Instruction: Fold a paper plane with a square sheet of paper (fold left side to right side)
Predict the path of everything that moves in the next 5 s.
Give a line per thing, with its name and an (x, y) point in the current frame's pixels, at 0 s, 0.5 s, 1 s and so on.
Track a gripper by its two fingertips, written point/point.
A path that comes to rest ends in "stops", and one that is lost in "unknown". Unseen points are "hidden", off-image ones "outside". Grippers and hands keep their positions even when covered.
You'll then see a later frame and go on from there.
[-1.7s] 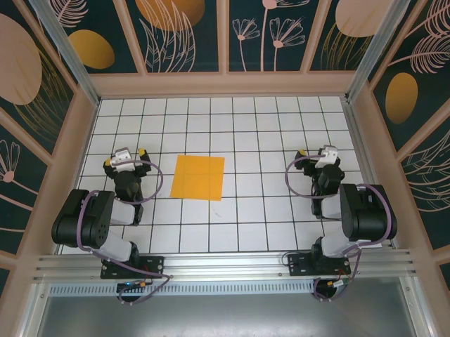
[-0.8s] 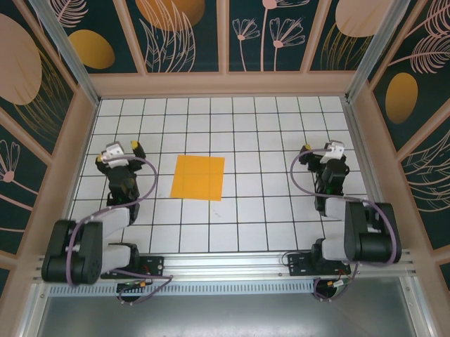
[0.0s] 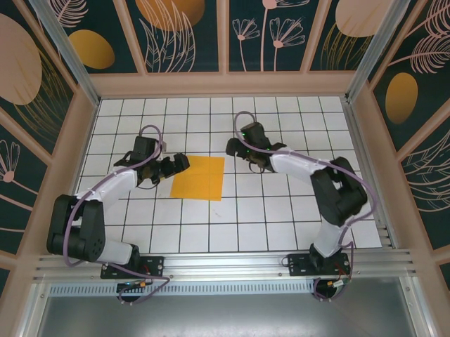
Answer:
orange square paper sheet: (198, 178) (198, 178) (198, 177) (197, 176) (199, 176) (225, 159) (244, 136) (242, 130) (238, 129) (238, 136) (233, 162)
robot's left gripper: (168, 174)/(187, 165) (177, 184)/(194, 175) (178, 187)/(195, 177) (178, 186)/(195, 177) (177, 182)/(194, 172) (170, 158)/(188, 150) (183, 127)/(197, 126) (197, 112)/(204, 121) (216, 120)/(218, 127) (217, 129)/(217, 129) (215, 164)/(215, 164)
robot's right gripper: (232, 147)/(253, 152) (213, 149)/(232, 153) (206, 158)/(224, 161) (200, 166)/(213, 168) (202, 171)/(208, 172) (222, 157)/(226, 158) (243, 130)/(246, 128) (246, 124)/(247, 120) (243, 126)/(244, 121) (247, 121)/(253, 113) (263, 133)/(279, 134)

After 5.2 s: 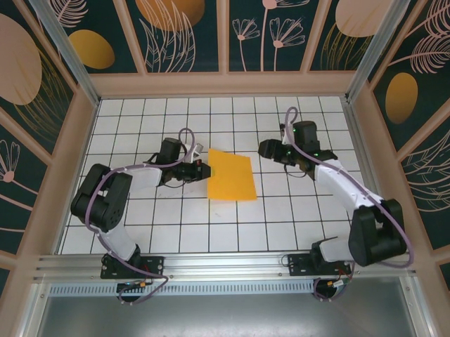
orange square paper sheet: (230, 176) (229, 178) (230, 179) (234, 179) (236, 178) (236, 178) (237, 178) (238, 177) stops
robot's left gripper: (213, 174)/(214, 174) (212, 177)/(212, 177) (212, 175)/(218, 172) (223, 173)/(230, 170) (225, 174)/(230, 171) (226, 174)/(229, 172) (227, 171)/(230, 169) (223, 170)/(230, 167) (219, 171)/(228, 168) (226, 176)/(234, 173) (227, 176)/(234, 173)
robot's right gripper: (259, 148)/(270, 152) (243, 170)/(250, 172) (243, 172)/(250, 175) (242, 172)/(249, 175) (241, 168)/(248, 171) (236, 165)/(242, 169) (232, 170)/(236, 173) (238, 174)/(238, 174) (247, 176)/(247, 176) (251, 178)/(251, 178) (251, 178)/(252, 179)

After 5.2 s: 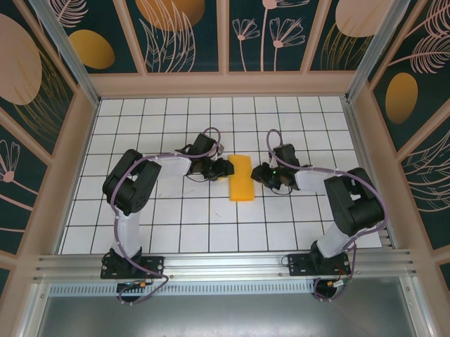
robot's left gripper: (227, 176)/(233, 173) (227, 176)/(233, 174) (227, 176)/(233, 174) (227, 176)/(233, 174) (227, 176)/(233, 174) (226, 175)/(233, 174) (227, 169)/(234, 167) (239, 171)/(245, 170) (235, 173)/(240, 171) (232, 176)/(237, 175) (227, 177)/(232, 176)
robot's right gripper: (252, 176)/(257, 179) (262, 168)/(267, 171) (260, 170)/(265, 173) (253, 175)/(257, 177) (248, 179)/(251, 181) stops

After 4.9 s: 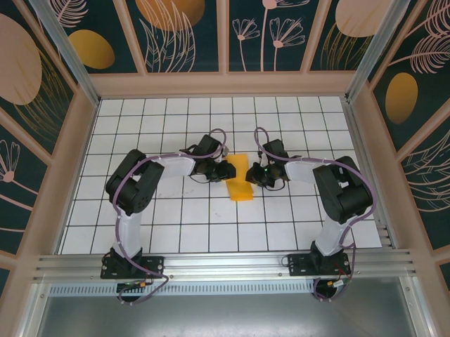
robot's left gripper: (229, 177)/(234, 176) (219, 171)/(224, 170) (235, 168)/(238, 167) (232, 168)/(236, 167) (226, 161)/(230, 159) (219, 151)/(224, 149) (226, 155)/(230, 154) (233, 170)/(237, 168) stops
robot's right gripper: (247, 180)/(250, 182) (247, 180)/(250, 181) (247, 180)/(250, 181) (247, 181)/(250, 182) (247, 181)/(250, 182) (247, 181)/(250, 182) (247, 181)/(250, 182) (247, 180)/(250, 182) (250, 174)/(254, 175) (243, 159)/(245, 160) (240, 163)/(242, 164)

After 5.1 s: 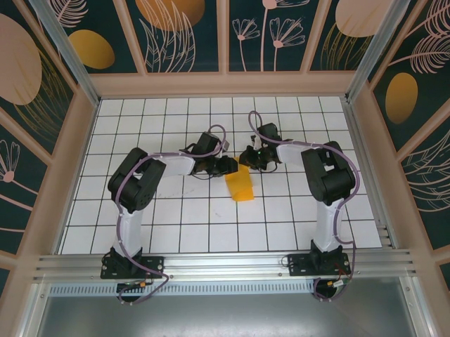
robot's left gripper: (232, 171)/(237, 169) (232, 172)/(237, 171) (234, 177)/(239, 176) (234, 180)/(239, 179) (235, 183)/(240, 183) (237, 187)/(243, 188) (239, 192)/(245, 193) (241, 198)/(247, 199) (240, 203)/(246, 204) (236, 198)/(242, 199) (227, 182)/(233, 181)
robot's right gripper: (240, 163)/(243, 164) (240, 163)/(243, 164) (240, 164)/(243, 165) (240, 164)/(242, 165) (240, 164)/(242, 165) (240, 164)/(242, 165) (240, 164)/(242, 165) (240, 164)/(242, 165) (240, 164)/(242, 165) (237, 164)/(240, 165) (243, 167)/(252, 171)

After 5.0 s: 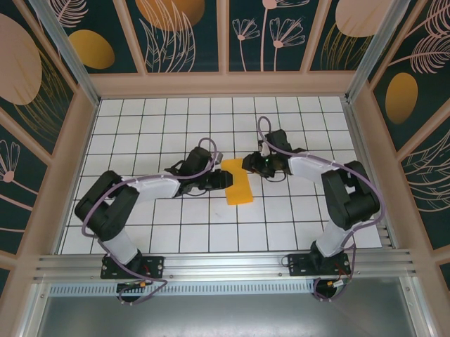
robot's left gripper: (227, 182)/(233, 181) (228, 184)/(234, 183) (227, 187)/(232, 185) (227, 187)/(232, 185) (224, 187)/(231, 185) (223, 185)/(232, 186) (236, 191)/(248, 197) (239, 190)/(254, 197) (236, 189)/(247, 195) (240, 189)/(243, 191) (239, 192)/(239, 192)
robot's right gripper: (243, 167)/(252, 170) (249, 188)/(257, 192) (246, 191)/(254, 195) (243, 187)/(250, 191) (239, 183)/(246, 188) (237, 178)/(243, 183) (233, 174)/(240, 179) (232, 174)/(238, 179) (232, 173)/(238, 178) stops

